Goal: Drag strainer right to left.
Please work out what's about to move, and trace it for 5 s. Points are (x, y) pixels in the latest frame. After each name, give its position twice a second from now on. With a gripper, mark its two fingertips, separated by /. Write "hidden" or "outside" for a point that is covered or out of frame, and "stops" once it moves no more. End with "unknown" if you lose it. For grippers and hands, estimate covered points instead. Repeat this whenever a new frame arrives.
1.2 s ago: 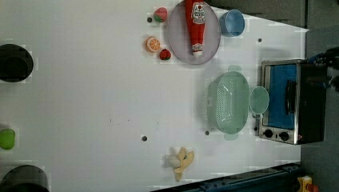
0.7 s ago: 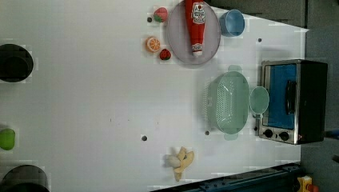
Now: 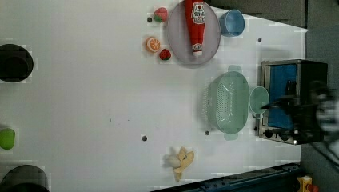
green oval strainer: (228, 103) (226, 104) (223, 105) (221, 105) (220, 105) (198, 110) (176, 109) (159, 110) (145, 111) (138, 110) (130, 110)
black robot gripper: (261, 108)/(266, 132) (237, 104)/(242, 127) (213, 100)/(217, 123) (201, 98)/(205, 119) (205, 97)/(207, 117) (178, 98)/(180, 123) (157, 97)/(160, 122) (142, 96)/(145, 122) (127, 94)/(130, 121) (115, 93)/(118, 120) (113, 96)/(116, 124)

